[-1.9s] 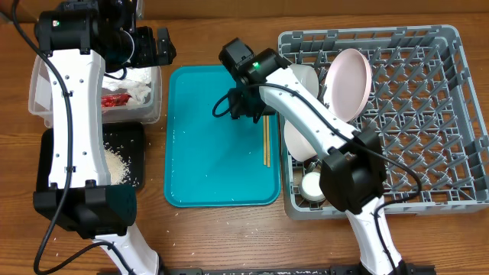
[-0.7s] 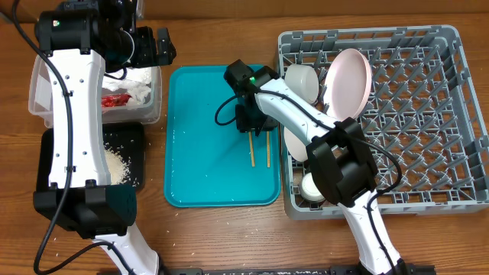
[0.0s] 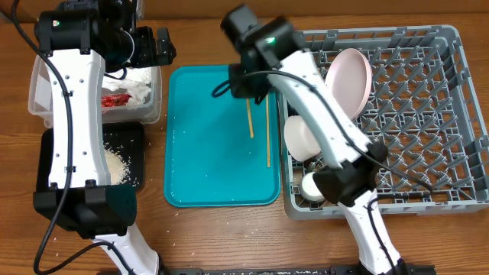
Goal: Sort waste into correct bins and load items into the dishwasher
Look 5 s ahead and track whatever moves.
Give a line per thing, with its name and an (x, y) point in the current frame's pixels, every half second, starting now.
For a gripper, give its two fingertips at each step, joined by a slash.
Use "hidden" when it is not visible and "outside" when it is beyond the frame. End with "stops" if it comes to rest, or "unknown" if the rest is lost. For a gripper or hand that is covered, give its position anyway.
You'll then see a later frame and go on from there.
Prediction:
wooden chopstick: (247, 92) (294, 73) (356, 140) (358, 149) stops
wooden chopstick: (268, 127) (268, 127) (268, 127) (268, 127) (268, 127) (268, 127) (254, 130) (246, 102) (286, 66) (346, 134) (359, 149)
robot's right gripper: (248, 90)/(248, 90) (303, 77)/(304, 77) (357, 138)/(358, 138) (339, 82)/(354, 89) (253, 109)/(271, 108) (257, 125)/(273, 122) (255, 134)/(257, 134) (247, 101)/(247, 101) (301, 54)/(301, 55) (374, 123)/(374, 123) (360, 115)/(389, 133)

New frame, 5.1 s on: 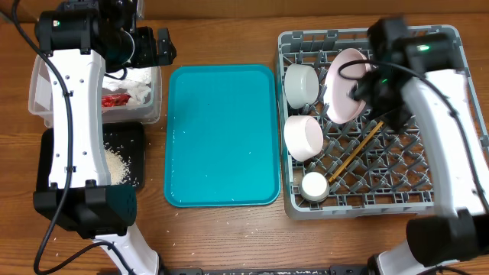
robot's left gripper: (137, 60)/(175, 53) (137, 60)/(175, 53) (137, 60)/(175, 53) (137, 60)/(175, 53) (137, 60)/(175, 53) (137, 60)/(175, 53) (131, 33)/(172, 32) (118, 70)/(167, 80) (127, 143)/(172, 150) (132, 156)/(175, 161) (139, 158)/(181, 165)
robot's right gripper: (359, 97)/(394, 122) (381, 76)/(428, 101) (418, 100)/(469, 113) (371, 149)/(409, 152) stops

